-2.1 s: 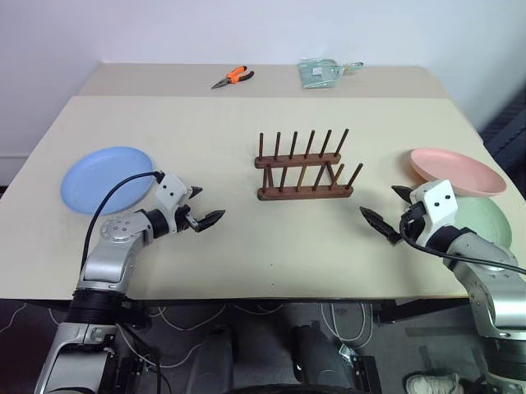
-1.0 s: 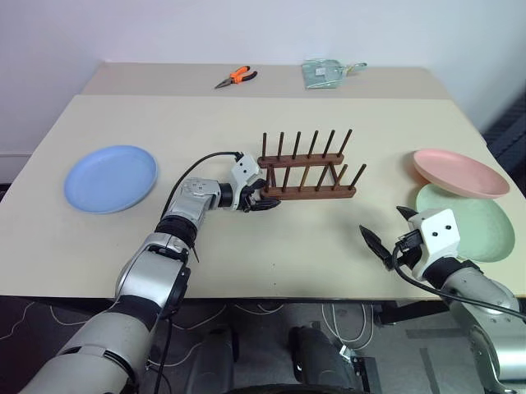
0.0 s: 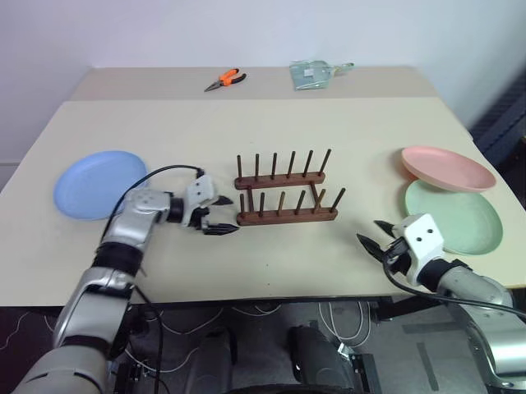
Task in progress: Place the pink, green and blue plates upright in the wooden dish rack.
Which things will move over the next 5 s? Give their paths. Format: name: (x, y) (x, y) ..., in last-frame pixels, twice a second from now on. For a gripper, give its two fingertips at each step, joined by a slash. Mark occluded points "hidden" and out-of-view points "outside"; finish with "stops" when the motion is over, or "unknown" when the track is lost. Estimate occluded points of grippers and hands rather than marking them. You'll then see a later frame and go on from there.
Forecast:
wooden dish rack: (287, 192) (301, 188) (302, 170) (296, 168) (299, 168) (299, 168) (301, 168) (300, 168) stops
pink plate: (448, 169) (466, 178) (460, 176) (452, 171) (454, 154) (438, 65) (379, 94) (354, 132) (349, 142) (347, 141) (345, 141)
green plate: (454, 218) (469, 227) (465, 224) (457, 220) (462, 221) (462, 220) (465, 223) (464, 222) (464, 220) (470, 210) (430, 167)
blue plate: (100, 185) (119, 178) (115, 180) (107, 184) (109, 183) (109, 183) (112, 181) (110, 182) (110, 182) (108, 183) (106, 183)
left gripper: (233, 202)/(240, 228) (255, 217)/(260, 233) (256, 197)/(263, 211) (237, 211)/(242, 226) (253, 208)/(257, 224) (247, 203)/(253, 218) (246, 199)/(252, 215) (247, 199)/(253, 215) (241, 195)/(247, 211) (241, 191)/(247, 206) (238, 188)/(245, 204)
right gripper: (373, 221)/(356, 234) (342, 224)/(337, 228) (361, 201)/(350, 208) (435, 182)/(411, 203) (465, 168)/(453, 180) (428, 116)/(411, 118) (383, 118)/(367, 123) (374, 130)/(355, 141) (418, 199)/(394, 220) (443, 217)/(425, 227) (413, 171)/(406, 176)

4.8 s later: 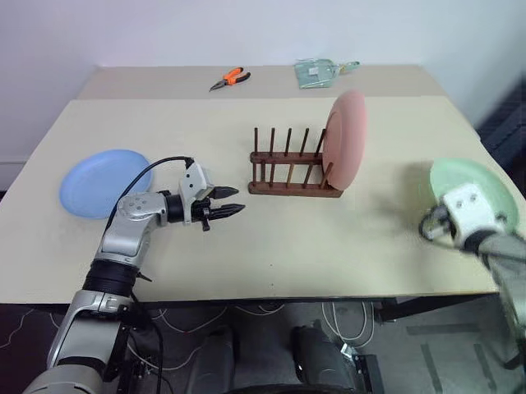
green plate: (474, 201) (379, 128) (313, 96) (307, 136) (308, 138) (308, 139) (305, 138) (303, 138) (304, 138) (320, 140) (322, 141)
blue plate: (106, 184) (106, 182) (105, 181) (105, 181) (106, 181) (105, 181) (158, 124) (220, 100) (236, 108) (235, 63) (251, 72)
left gripper: (239, 190)/(246, 206) (236, 186)/(244, 201) (234, 183)/(242, 199) (229, 183)/(242, 206) (83, 168)/(100, 176) (54, 197)/(68, 192) (109, 129)/(117, 124) (169, 89)/(174, 85) (145, 54)/(161, 41) (146, 123)/(172, 123) (172, 158)/(199, 168)
right gripper: (448, 213)/(441, 220) (372, 123)/(366, 125) (318, 77)/(312, 76) (320, 97)/(307, 96) (296, 114)/(271, 147) (284, 130)/(257, 173) (263, 145)/(244, 192) (240, 150)/(235, 180) (231, 156)/(233, 170) (236, 104)/(219, 106) (253, 86)/(235, 84)

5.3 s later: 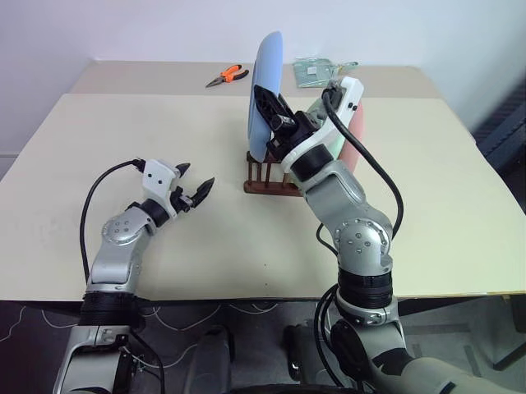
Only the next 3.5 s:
green plate: (319, 140) (318, 140) (317, 140) (318, 141) (322, 141) (321, 140) (313, 140) (302, 140)
blue plate: (265, 97) (263, 110) (260, 124) (260, 135) stops
left gripper: (191, 163)/(215, 177) (197, 167)/(220, 182) (203, 172)/(225, 187) (208, 175)/(230, 190) (223, 182)/(241, 203) (245, 196)/(257, 223) stops
right gripper: (267, 88)/(255, 85) (267, 89)/(249, 87) (267, 90)/(242, 89) (278, 83)/(246, 87) (316, 108)/(295, 120) (332, 178)/(325, 181) (329, 174)/(323, 177) (315, 176)/(309, 179)

